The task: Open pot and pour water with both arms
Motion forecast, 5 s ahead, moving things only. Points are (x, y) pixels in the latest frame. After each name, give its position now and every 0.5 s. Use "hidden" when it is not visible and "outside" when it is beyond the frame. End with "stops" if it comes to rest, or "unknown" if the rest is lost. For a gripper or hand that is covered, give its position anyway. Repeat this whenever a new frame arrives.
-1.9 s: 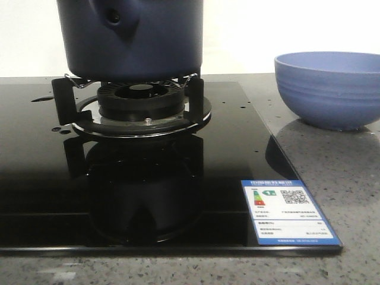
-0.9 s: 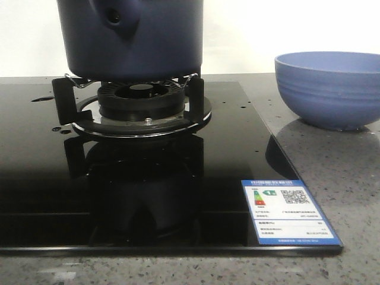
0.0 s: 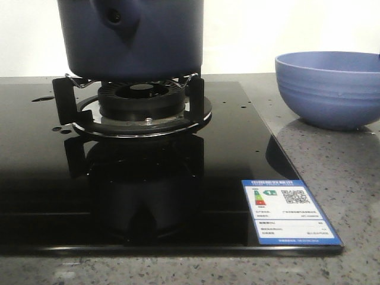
light blue ribbed bowl: (331, 90) (336, 88) (319, 25) (261, 0) hidden hidden hidden hidden hidden hidden hidden

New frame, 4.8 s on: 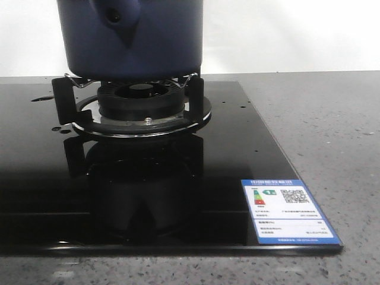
light blue ribbed bowl: hidden hidden (327, 18) (332, 83) (332, 86) (332, 90) stops

